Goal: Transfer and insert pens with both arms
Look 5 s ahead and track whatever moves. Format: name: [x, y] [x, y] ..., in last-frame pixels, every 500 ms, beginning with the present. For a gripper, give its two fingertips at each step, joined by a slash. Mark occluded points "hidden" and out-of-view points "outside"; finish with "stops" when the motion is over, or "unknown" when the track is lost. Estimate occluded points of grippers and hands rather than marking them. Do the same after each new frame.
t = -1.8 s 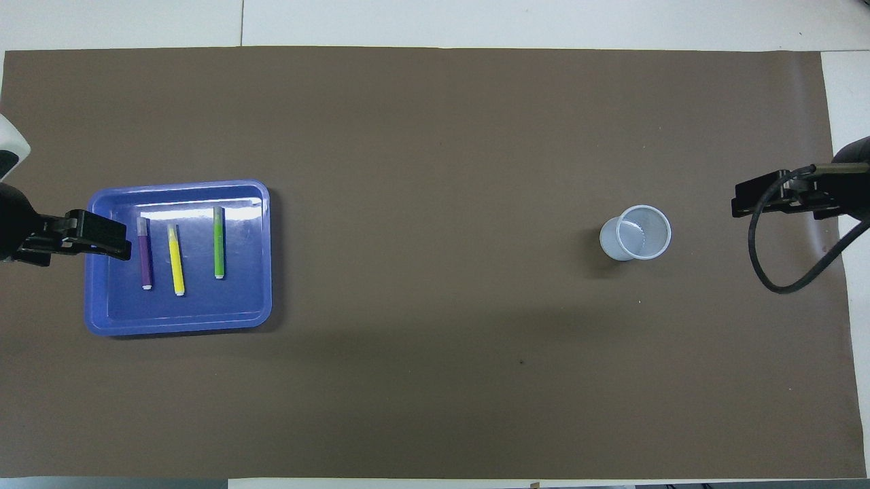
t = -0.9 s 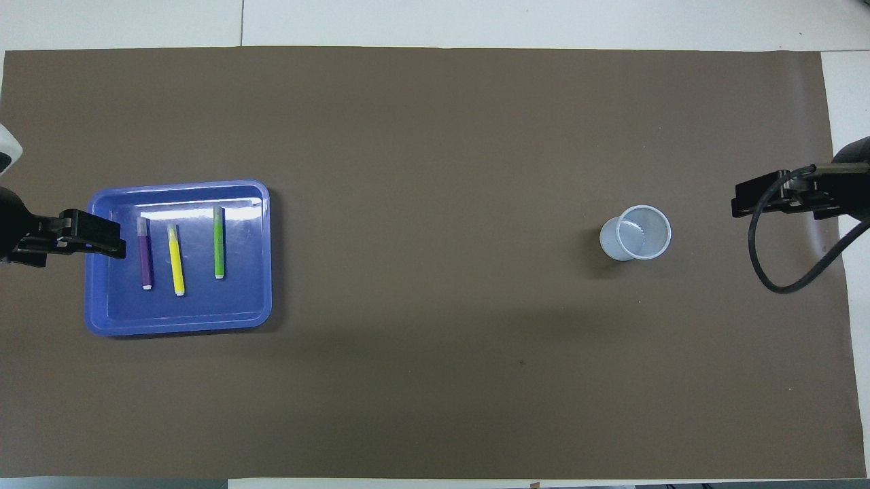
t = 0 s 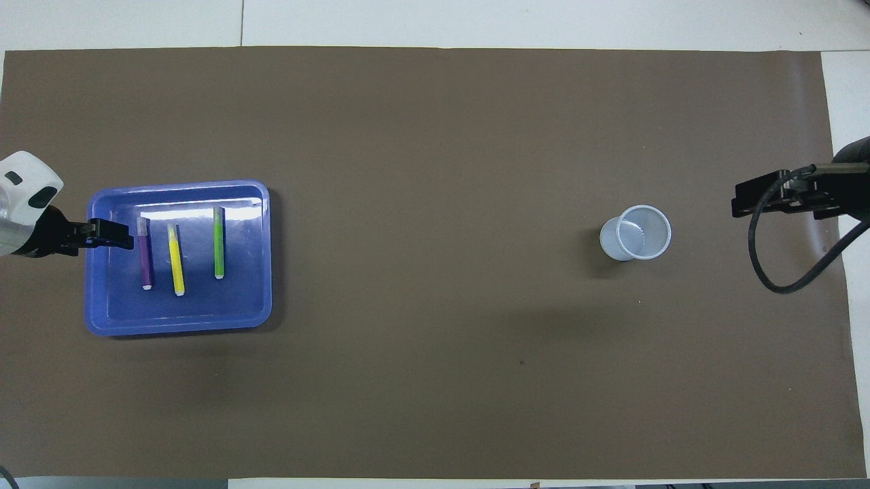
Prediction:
purple pen: [145, 253] [145, 253] [145, 253] [145, 253] [145, 253] [141, 250] [127, 241] [119, 230] [148, 228] [209, 233] [300, 252]
robot's left gripper: [126, 243]/[73, 250] [152, 243]/[112, 248] [159, 245]/[123, 249] [156, 247]/[129, 250] [153, 250]/[135, 253] [148, 250]/[140, 251] [130, 238]/[121, 240] [117, 224]/[108, 228] [168, 215]/[160, 223] [239, 225]/[234, 237] [306, 245]/[302, 259]

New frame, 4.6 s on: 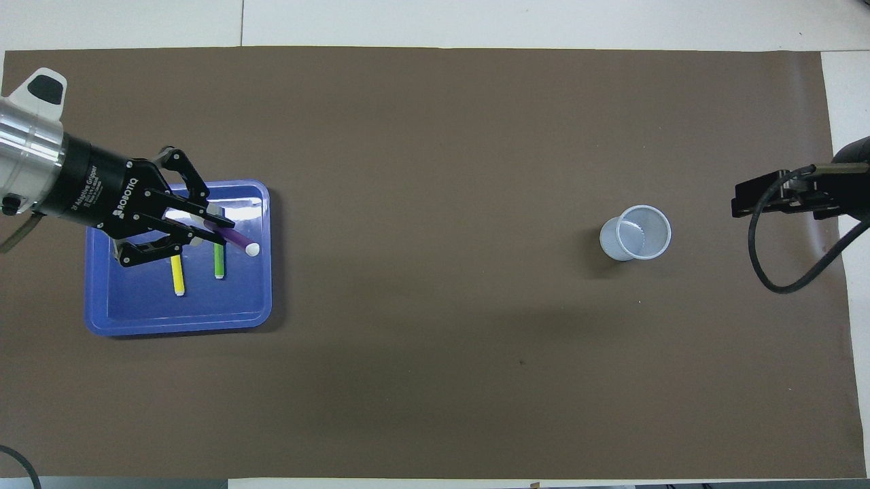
purple pen: [231, 235] [320, 257] [377, 257] [422, 256] [418, 251] [416, 246] [415, 243] [415, 242] [414, 243] [462, 221] [559, 204]
robot's left gripper: [255, 226]/[250, 239] [324, 251]/[321, 264] [393, 246]/[393, 259] [416, 252]/[418, 265] [412, 244]/[415, 257] [413, 241]/[415, 254] [411, 236]/[414, 249] [413, 235]/[416, 247] [414, 233]/[417, 246] [414, 219]/[426, 273] [388, 201]/[406, 271]
robot's right gripper: [818, 210]/[742, 208] [818, 210]/[742, 208] [773, 213]/[699, 214] [662, 224]/[595, 227] [562, 235]/[491, 237] [510, 228]/[440, 221] [479, 229]/[409, 221] [458, 230]/[418, 226] [442, 230]/[428, 228] [464, 215]/[451, 213] [584, 188]/[572, 189]

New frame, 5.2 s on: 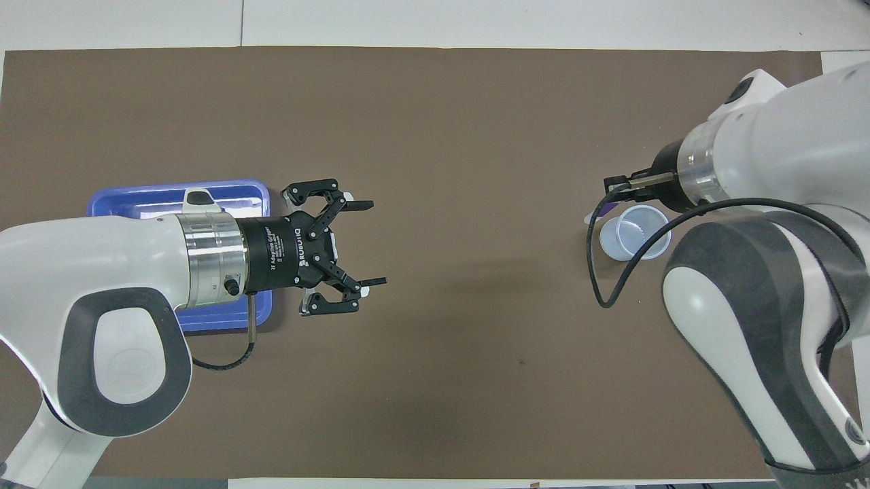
purple pen: [608, 206] [664, 221] [658, 230] [650, 234] stops
robot's left gripper: [368, 207]/[381, 276] [321, 241]/[308, 306] [228, 239]/[190, 287] [140, 240]/[83, 261] [166, 234]/[115, 243] [184, 241]/[143, 250] [189, 245]/[155, 253] [181, 248]/[165, 251] [177, 249]/[169, 250] [163, 245]/[154, 247] [159, 236]/[150, 240]
robot's right gripper: [639, 192]/[627, 194] [690, 211]/[679, 214] [681, 221]/[671, 224] [672, 226]/[662, 228] [681, 225]/[653, 232] [704, 207]/[651, 220] [733, 192]/[674, 200] [778, 190]/[706, 195] [787, 205]/[712, 210] [785, 207]/[710, 213] [781, 209]/[706, 215]

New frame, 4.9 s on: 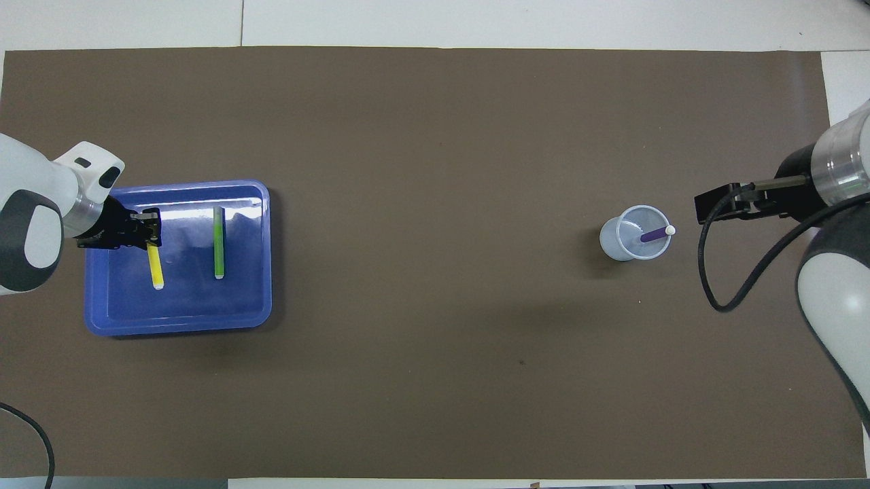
yellow pen: [152, 250] [214, 233] [273, 231] [363, 252] [415, 257] [431, 253] [428, 250] [424, 248] [423, 246] [424, 246] [479, 236]
robot's left gripper: [158, 239]/[149, 242] [201, 218]/[193, 225] [286, 220]/[282, 231] [357, 250]/[353, 263] [410, 249]/[409, 262] [423, 251]/[424, 263] [422, 243]/[423, 256] [422, 239]/[423, 252] [423, 237]/[425, 249] [425, 237]/[427, 249] [409, 207]/[420, 269]
robot's right gripper: [781, 209]/[706, 215] [781, 209]/[707, 215] [778, 209]/[704, 216] [725, 218]/[654, 218] [629, 230]/[561, 222] [544, 246]/[474, 236] [509, 246]/[439, 239] [494, 236]/[427, 228] [466, 236]/[443, 233] [458, 234]/[445, 233] [506, 222]/[493, 221]

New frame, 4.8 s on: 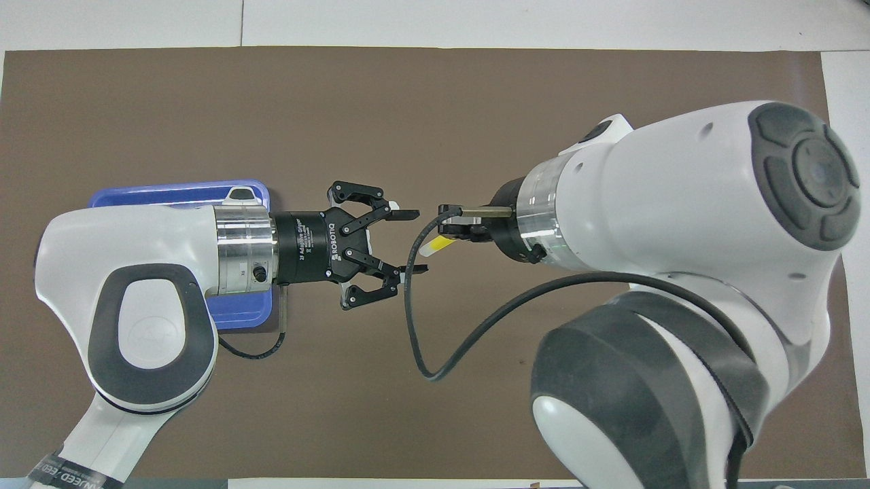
yellow pen: [444, 239] [545, 229] [627, 226] [647, 242] [637, 244] [635, 243] [639, 245] [645, 240] stops
robot's left gripper: [418, 218]/[425, 261] [393, 195]/[406, 264] [337, 209]/[340, 274] [268, 225]/[258, 286] [173, 226]/[141, 277] [172, 225]/[123, 251] [207, 226]/[159, 239] [228, 231]/[185, 239] [229, 235]/[200, 240] [219, 238]/[210, 239] [212, 237]/[203, 238]
robot's right gripper: [472, 231]/[459, 230] [604, 214]/[593, 215] [675, 220]/[663, 222] [669, 235]/[658, 237] [658, 237]/[647, 238] [651, 237]/[641, 238] [670, 233]/[626, 239] [685, 216]/[630, 224] [720, 195]/[658, 204] [775, 186]/[701, 192] [803, 195]/[726, 198]

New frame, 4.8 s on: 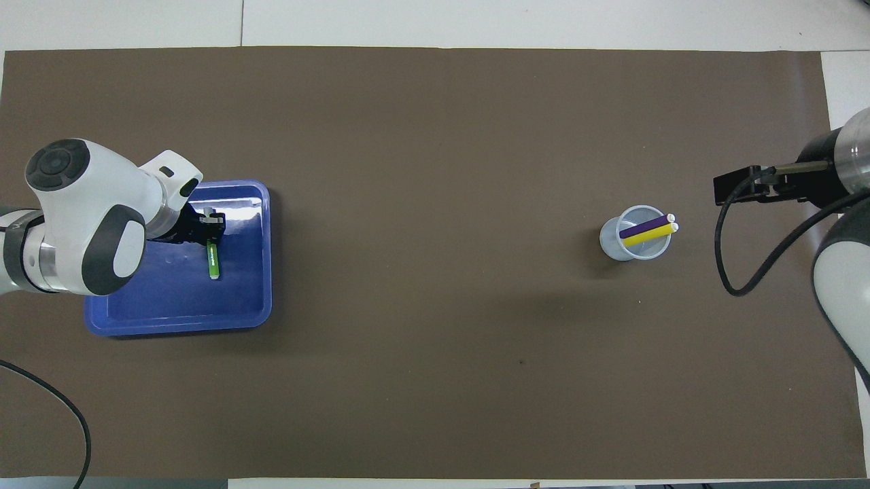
green pen: [211, 243] [192, 236] [202, 229] [260, 226] [365, 233] [436, 253] [455, 249] [456, 242] [454, 235] [450, 232] [483, 227]
robot's left gripper: [216, 237]/[208, 239] [188, 228]/[178, 230] [201, 216]/[192, 223] [282, 211]/[277, 223] [362, 225]/[358, 238] [433, 246]/[432, 259] [449, 242]/[450, 255] [445, 230]/[447, 243] [444, 225]/[446, 238] [445, 224]/[447, 237] [436, 198]/[450, 254]
robot's right gripper: [801, 193]/[724, 196] [802, 200]/[726, 203] [802, 202]/[726, 205] [799, 203]/[723, 205] [734, 209]/[667, 207] [598, 203]/[535, 185] [535, 218]/[470, 199] [520, 227]/[457, 212] [499, 229]/[456, 219] [477, 220]/[465, 217] [496, 216]/[484, 213]

